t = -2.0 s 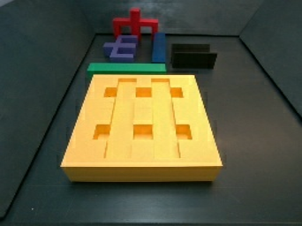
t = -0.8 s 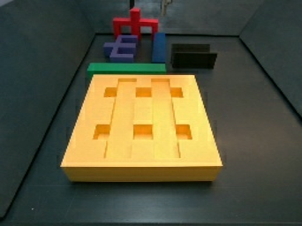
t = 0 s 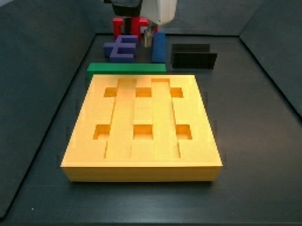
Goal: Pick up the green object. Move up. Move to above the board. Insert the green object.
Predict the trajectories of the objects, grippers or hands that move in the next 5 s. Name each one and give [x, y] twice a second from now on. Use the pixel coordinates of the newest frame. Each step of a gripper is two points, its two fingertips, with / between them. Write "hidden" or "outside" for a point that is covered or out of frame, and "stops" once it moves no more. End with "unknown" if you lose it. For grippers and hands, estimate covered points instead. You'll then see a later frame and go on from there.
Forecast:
green rectangular bar: [127, 72] [127, 72] [127, 72] [127, 72] [127, 72] [127, 72] [128, 71] [128, 70] [128, 70] [126, 57] [122, 14]
white robot gripper: [127, 35]/[148, 47] [132, 41]/[142, 55] [134, 51]/[133, 68] [128, 58]/[126, 75] [124, 64]/[122, 80] [121, 68]/[118, 83] [120, 70]/[118, 81] [120, 70]/[119, 79] [120, 69]/[118, 78] [118, 55]/[117, 64] [113, 11]/[111, 21]

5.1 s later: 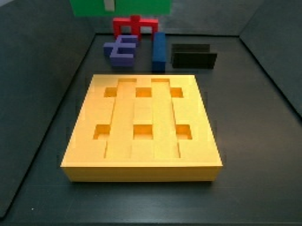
green rectangular bar: [121, 4] hidden hidden hidden hidden hidden hidden [128, 18] [116, 60] [117, 83] [119, 105]
white robot gripper: [112, 1]/[109, 11] outside outside outside outside outside outside outside [101, 65]/[134, 66] [103, 88]/[134, 88] [106, 110]/[133, 111]

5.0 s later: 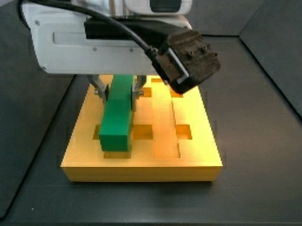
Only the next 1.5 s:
green rectangular bar: [119, 105] [120, 109] [121, 112] [121, 115]
white robot gripper: [106, 110]/[133, 111] [107, 113]/[134, 114] [109, 116]/[134, 117] [109, 119]/[135, 120]

